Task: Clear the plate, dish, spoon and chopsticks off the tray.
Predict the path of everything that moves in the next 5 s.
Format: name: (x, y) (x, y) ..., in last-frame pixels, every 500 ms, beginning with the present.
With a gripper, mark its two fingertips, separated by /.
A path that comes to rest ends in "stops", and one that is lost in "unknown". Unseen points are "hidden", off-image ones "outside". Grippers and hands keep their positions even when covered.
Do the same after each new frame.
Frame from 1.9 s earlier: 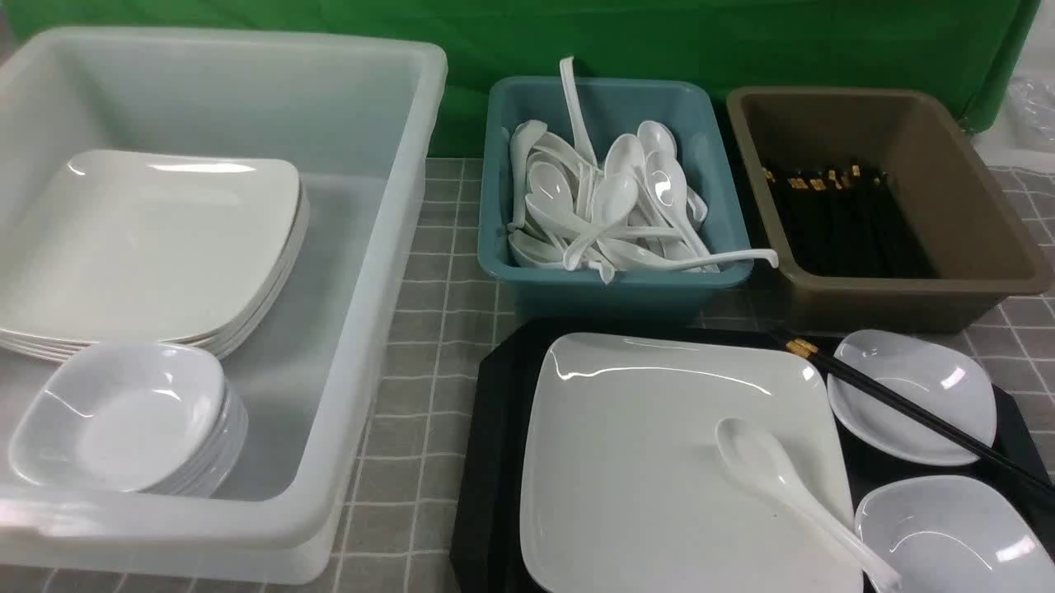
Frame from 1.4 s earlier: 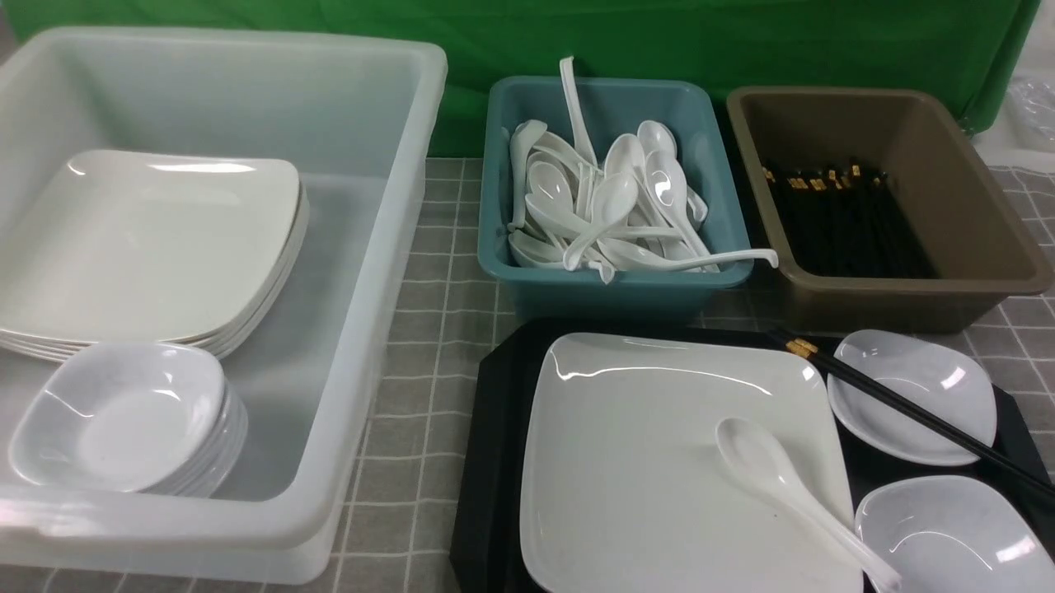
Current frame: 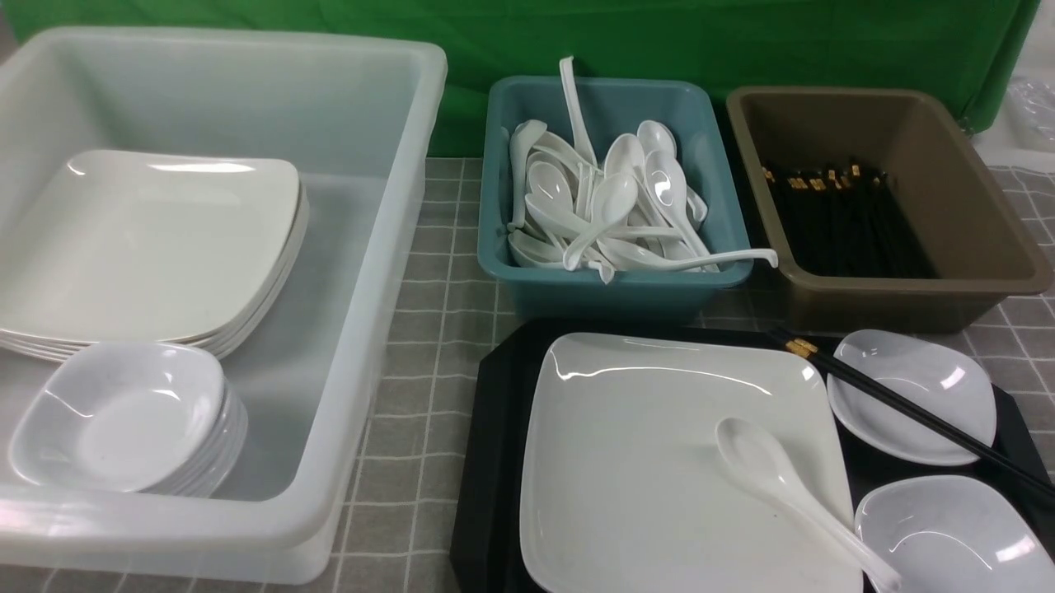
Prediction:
robot's left gripper: outside outside outside outside (139, 430)/(142, 431) (319, 428)/(322, 429) (388, 361)/(391, 362) (348, 322)/(351, 324) (280, 356)/(283, 359) (235, 382)/(238, 386) (235, 387)/(238, 391)
robot's right gripper: outside outside outside outside outside outside outside outside (929, 406)/(961, 387) (894, 420)/(935, 393) (908, 432)/(918, 424)

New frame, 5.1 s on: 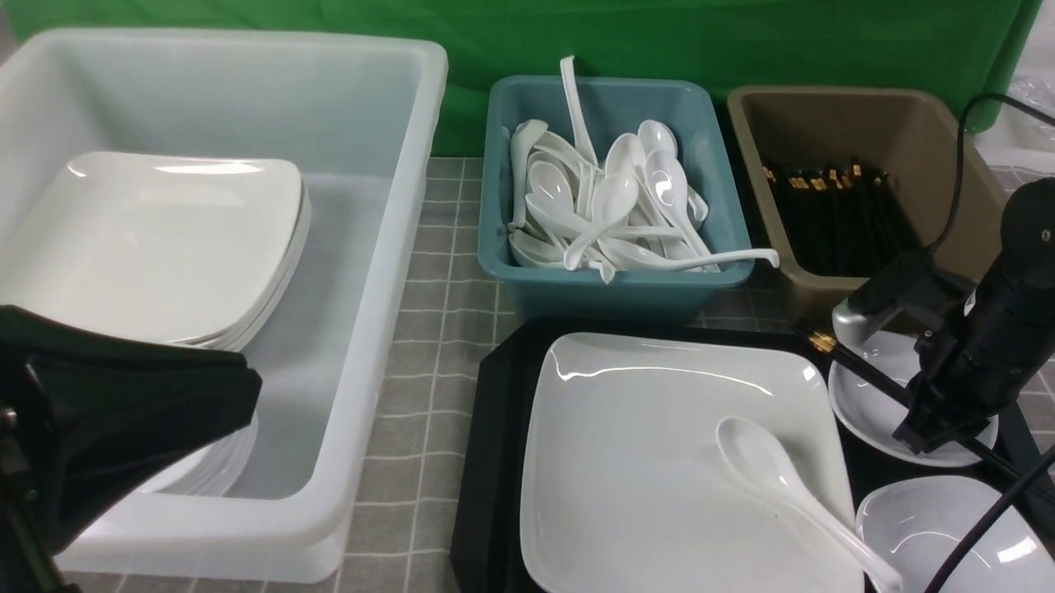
black chopsticks with gold bands: (936, 417) (933, 333) (930, 249) (906, 209) (874, 224) stops
small white dish: (956, 545) (956, 545) (956, 545) (956, 545) (956, 545) (956, 545) (970, 511) (995, 435) (464, 299) (129, 315) (113, 401)
white soup spoon: (795, 494) (795, 494) (795, 494) (795, 494) (795, 494) (795, 494) (805, 481) (810, 460) (815, 463) hidden hidden
robot's left gripper: (235, 388)/(238, 392) (226, 281)/(229, 284) (201, 180)/(205, 183) (206, 228)/(210, 231) (206, 232)/(210, 235) (214, 248)/(218, 252) (218, 262)/(222, 266) (209, 274)/(213, 278) outside outside outside
robot's right gripper: (917, 438)/(925, 430) (824, 296)/(833, 286) (848, 108)/(879, 109) (927, 262)/(964, 256) outside outside outside (1026, 483)/(1035, 478) (517, 334)/(523, 322) (84, 359)/(89, 347) (107, 444)/(119, 405)

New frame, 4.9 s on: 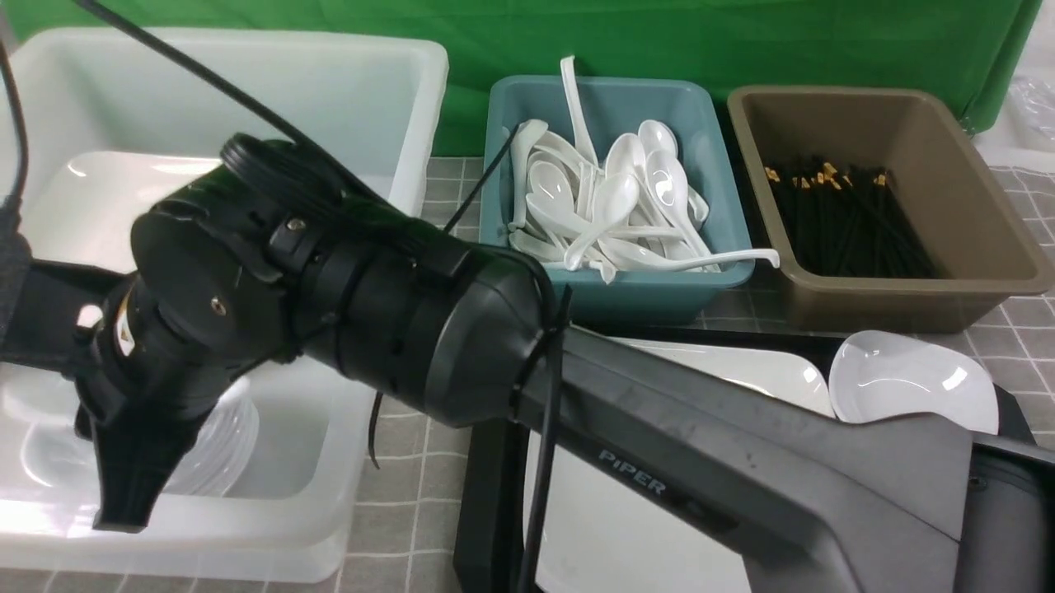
small white dish: (112, 400) (123, 409) stops
small white dish: (912, 397) (912, 397) (912, 397) (912, 397) (912, 397) (914, 396) (895, 381) stops
white soup spoon: hidden hidden (816, 464) (816, 464) (814, 459) (807, 449) (794, 396) (668, 79) (617, 153) (610, 163) (610, 163)
large white square plate: (692, 476) (692, 476) (692, 476) (692, 476) (693, 476) (705, 471) (705, 494) stops
robot's left gripper: outside outside (56, 389)/(60, 392) (82, 318)/(86, 322) (86, 330)/(90, 334) (87, 332)/(91, 335) (87, 332)/(91, 336) (64, 268)/(69, 271) stops
robot's right gripper: (109, 436)/(115, 415) (215, 425)/(245, 351) (745, 364)/(768, 329) (922, 476)/(951, 435) (862, 478)/(862, 419) (840, 459)/(837, 418) (843, 449)/(841, 437) (676, 113)/(688, 106) (701, 153)/(741, 129) (914, 445)/(934, 389) (886, 460)/(907, 408)

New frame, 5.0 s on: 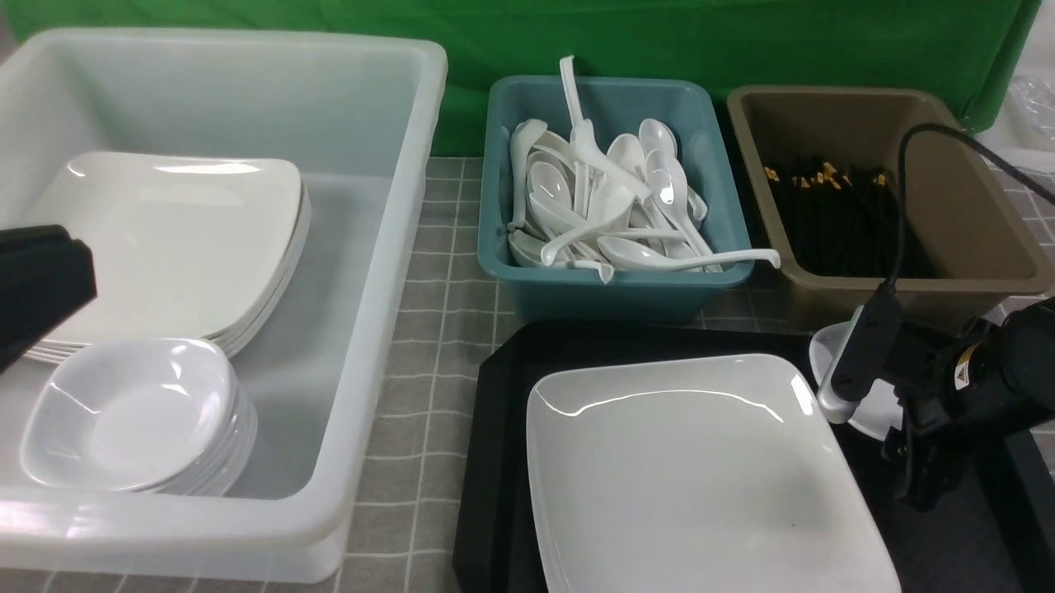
small white dish: (895, 381) (903, 376) (745, 239) hidden (109, 415) (119, 409) (130, 404) hidden (130, 404) stops
robot's left gripper: (66, 261)/(70, 265) (69, 270)/(73, 273) (30, 269)/(34, 272) outside outside outside (298, 452)/(300, 457) outside outside (608, 591)/outside outside
robot's right gripper: (888, 460)/(909, 407) (885, 428)/(889, 415) (724, 280)/(730, 272) (101, 335)/(107, 324) (70, 443)/(90, 403) (227, 394)/(249, 342) (783, 352)/(786, 348) outside outside stops

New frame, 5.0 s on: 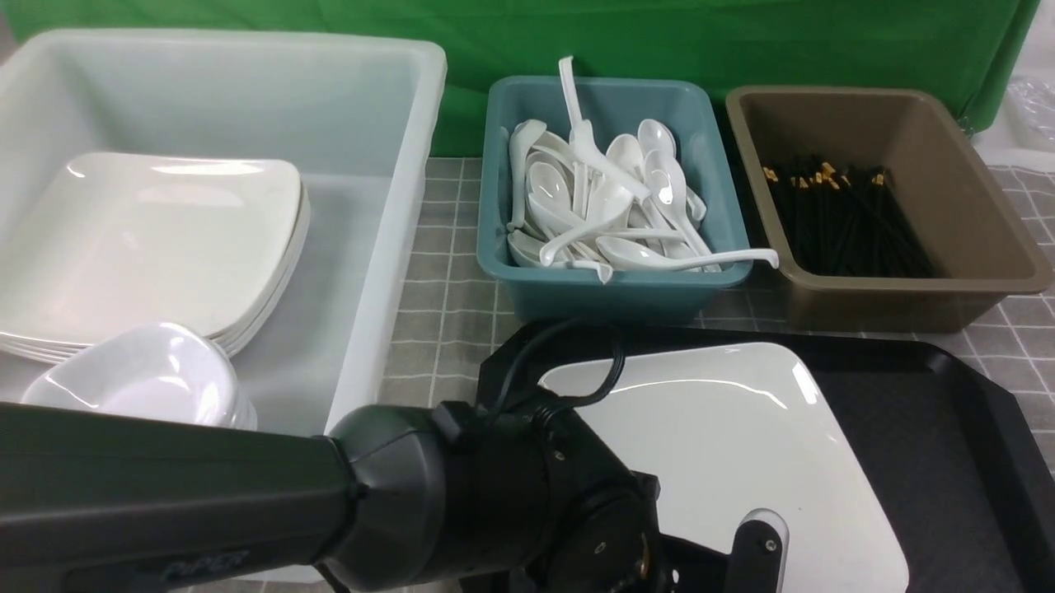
large white square plate: (715, 483) (710, 488) (691, 507) (651, 509) (640, 468) (585, 354) (429, 265) (272, 175) (115, 86) (91, 156) (129, 201)
robot's left gripper: outside outside (645, 590)/outside (609, 562)/(608, 570) (608, 519)/(607, 528) (545, 413)/(545, 422) (465, 299)/(466, 308) (330, 189)/(332, 198) (92, 98)/(96, 105) (123, 157)/(126, 162) (183, 232)/(185, 237)

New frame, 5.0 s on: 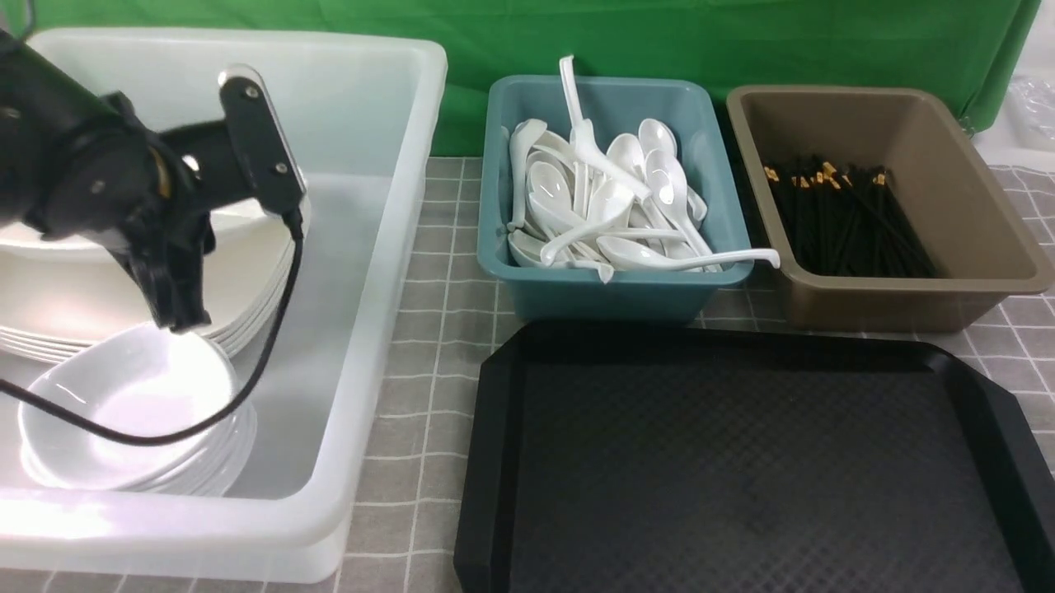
large white square plate: (129, 201) (133, 215) (138, 226) (142, 234) stops
robot's left gripper: (183, 232)/(185, 237) (187, 260)/(193, 273) (182, 251)/(217, 305) (169, 34)/(195, 46) (5, 260)/(6, 261) (58, 360)/(59, 360) (64, 369)/(66, 370) (67, 371)/(69, 372) (69, 372)/(70, 373) (69, 372)/(70, 373) outside

